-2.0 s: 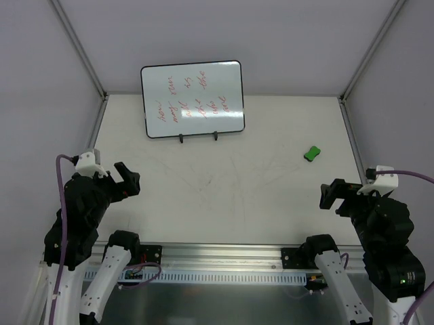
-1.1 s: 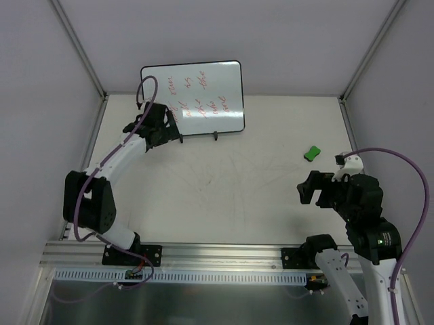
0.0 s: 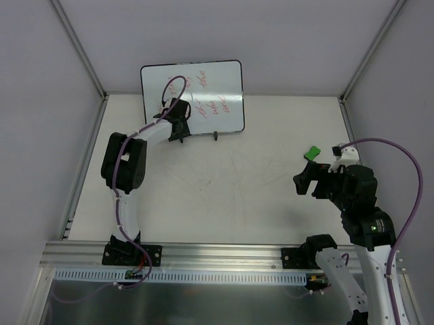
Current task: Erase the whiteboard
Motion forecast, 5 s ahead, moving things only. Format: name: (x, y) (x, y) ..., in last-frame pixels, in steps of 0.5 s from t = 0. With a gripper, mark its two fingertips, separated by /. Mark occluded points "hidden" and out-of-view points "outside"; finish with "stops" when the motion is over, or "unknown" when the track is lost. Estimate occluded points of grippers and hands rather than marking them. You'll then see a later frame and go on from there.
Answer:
black-framed whiteboard: (193, 99) (193, 99) (189, 107) (188, 122) (193, 134) stops
robot's left gripper: (176, 137)/(184, 135) (179, 136)/(182, 136) (180, 144)/(182, 143) (187, 165)/(189, 164) (194, 182)/(199, 180) (195, 167)/(219, 162) (174, 118)/(200, 114) (129, 116)/(156, 110) (128, 123)/(155, 119) (129, 126)/(156, 122) (130, 126)/(156, 122)
robot's right gripper: (295, 177)/(321, 178) (294, 178)/(320, 179) (292, 179)/(317, 180) (289, 185)/(313, 184) (286, 188)/(309, 186) (286, 186)/(310, 186) (294, 153)/(317, 161) (305, 143)/(319, 153) (308, 147)/(318, 154) (308, 150)/(317, 156) (311, 151)/(318, 156)

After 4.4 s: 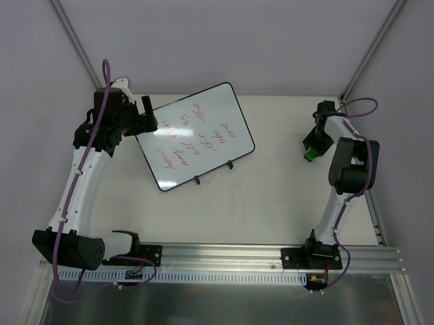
green eraser: (312, 154) (312, 154) (312, 154) (306, 150) (290, 140) (272, 132) (241, 131) (229, 135) (224, 137) (211, 135) (185, 135)
robot's left gripper: (129, 125)/(156, 122) (130, 126)/(156, 122) (131, 129)/(157, 125) (130, 130)/(156, 126) (128, 136)/(153, 131) (117, 132)/(139, 124) (126, 115)/(143, 113) (137, 113)/(148, 114) (140, 114)/(145, 115) (146, 122)/(148, 122) (151, 126)/(153, 126)
robot's right gripper: (308, 150)/(317, 156) (310, 151)/(318, 156) (311, 151)/(317, 155) (310, 151)/(316, 156) (308, 151)/(313, 154) (270, 132)/(276, 132) (234, 132)/(239, 130) (227, 137)/(232, 134) (225, 139)/(230, 136) (209, 135)/(214, 132) (186, 136)/(191, 133)

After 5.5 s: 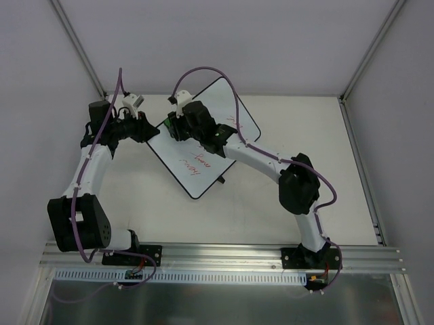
green eraser: (171, 127) (196, 148) (198, 141) (179, 129) (200, 121) (205, 116) (190, 113) (203, 107) (198, 111) (226, 121) (228, 127)
robot's left gripper: (157, 128)/(159, 130) (157, 132)/(160, 134) (158, 132)/(161, 134) (158, 133)/(161, 134) (159, 134)/(162, 136) (161, 137)/(164, 138) (161, 137)/(164, 139) (162, 138)/(165, 140) stops
robot's right gripper: (171, 129)/(177, 126) (196, 150)/(202, 148) (196, 140)/(202, 139) (174, 133)/(181, 132) (207, 121)/(212, 121) (199, 118)/(204, 117) (197, 112)/(202, 111) (212, 106)/(217, 106) (190, 114)/(195, 113) (229, 120)/(235, 120) (228, 130)/(234, 130)

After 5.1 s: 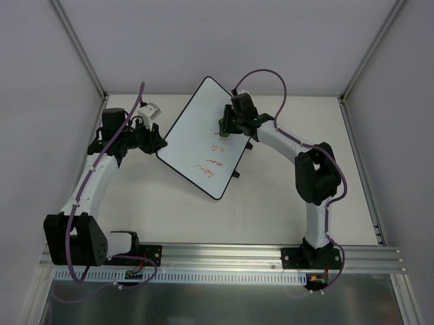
green eraser: (224, 127) (236, 130) (247, 132) (232, 114) (226, 112) (225, 111) (220, 109) (233, 122) (216, 129) (223, 138) (225, 144)
robot's right gripper: (221, 128)/(227, 129) (224, 124)/(229, 125) (245, 131)/(250, 133) (230, 113)/(235, 115) (226, 111)/(231, 114) (248, 126)/(253, 128) (217, 108)/(222, 110) (233, 117)/(238, 119) (212, 132)/(218, 133) (216, 136)/(221, 137) (234, 143)/(239, 144)

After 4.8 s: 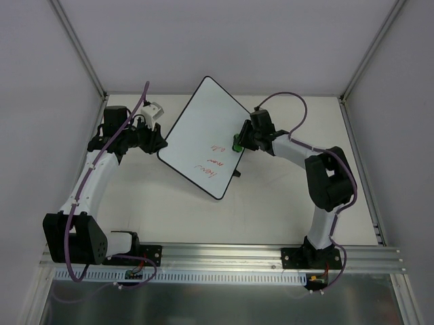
green eraser: (238, 143) (211, 146) (215, 152) (217, 156) (208, 160) (212, 165) (195, 163) (198, 169) (214, 175) (252, 170) (287, 165)
robot's right gripper: (235, 143)/(240, 144) (215, 143)/(220, 144) (209, 150)/(214, 151) (222, 157)/(227, 158) (194, 157)/(200, 157) (217, 169)/(222, 169) (189, 162)/(194, 162) (191, 167)/(196, 165) (218, 177)/(223, 176) (252, 159)/(257, 159) (290, 164)/(296, 167)

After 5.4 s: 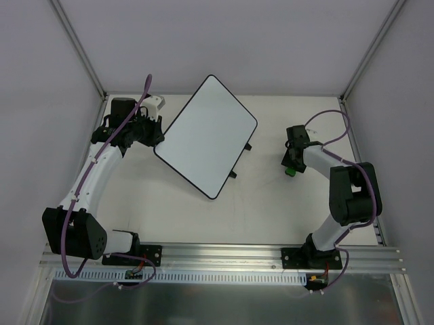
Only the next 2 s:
robot's left gripper: (161, 136)/(164, 137) (159, 135)/(167, 138) (151, 128)/(172, 137) (110, 99)/(142, 100) (46, 89)/(91, 85)
robot's right gripper: (288, 165)/(297, 169) (283, 165)/(300, 172) (286, 157)/(307, 166) (328, 105)/(359, 113) (382, 92)/(427, 101)

